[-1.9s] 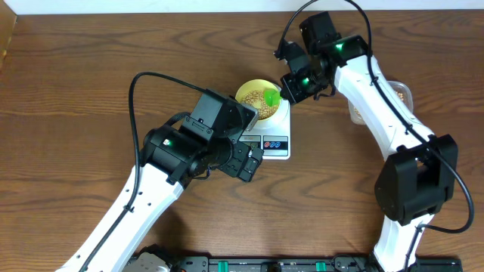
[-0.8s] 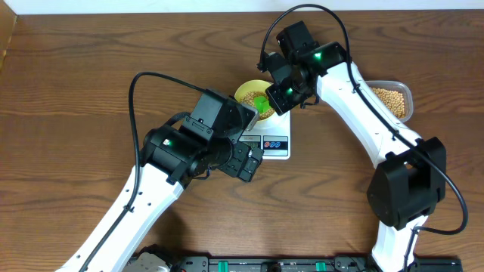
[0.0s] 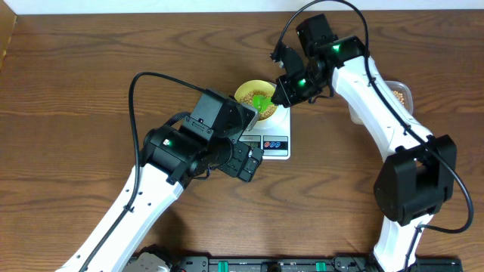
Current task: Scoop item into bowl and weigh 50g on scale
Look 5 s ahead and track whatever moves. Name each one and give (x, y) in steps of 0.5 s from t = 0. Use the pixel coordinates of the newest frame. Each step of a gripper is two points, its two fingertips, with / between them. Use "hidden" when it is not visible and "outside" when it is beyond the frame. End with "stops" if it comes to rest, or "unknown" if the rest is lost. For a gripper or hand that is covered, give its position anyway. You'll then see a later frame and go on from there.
green plastic scoop: (268, 101) (267, 96) (267, 97) (259, 104) (262, 101) (268, 89) (273, 81) (311, 70) (368, 82) hidden hidden
robot's right gripper: (275, 100)/(275, 100) (274, 98)/(274, 98) (273, 102)/(273, 102) (265, 106)/(265, 106) (269, 102)/(269, 102) (281, 90)/(281, 90) (285, 83)/(285, 83) (337, 67)/(337, 67) (389, 85)/(389, 85) (410, 88)/(410, 88) (397, 87)/(397, 87)

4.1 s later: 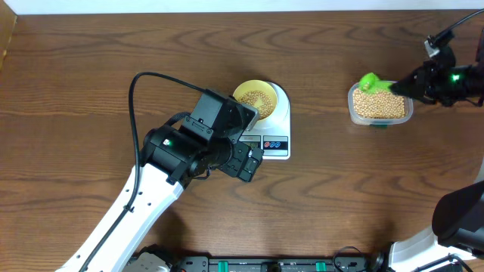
green plastic scoop: (379, 85) hidden hidden hidden hidden hidden hidden (370, 116) stops
robot's right gripper: (393, 89)/(393, 89) (407, 87)/(407, 87) (400, 87)/(400, 87) (409, 91)/(409, 91) (388, 95)/(388, 95) (373, 107)/(373, 107) (356, 107)/(393, 103) (356, 98)/(397, 95) (385, 104)/(433, 98) (406, 170)/(469, 165) (390, 145)/(441, 146)

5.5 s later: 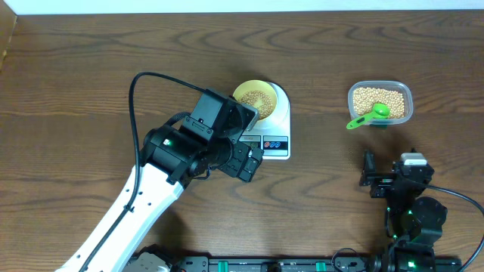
robot's left gripper: (225, 143)/(259, 161) (225, 143)/(260, 161) (225, 143)/(260, 161) (225, 143)/(260, 161) (225, 143)/(260, 161) (225, 143)/(260, 161) (201, 139)/(240, 158) (122, 142)/(173, 154) (135, 152)/(179, 157) (138, 160)/(178, 160) (145, 166)/(183, 165)
robot's right gripper: (367, 151)/(409, 150) (342, 162)/(381, 151) (356, 155)/(397, 153) (361, 155)/(401, 157) stops

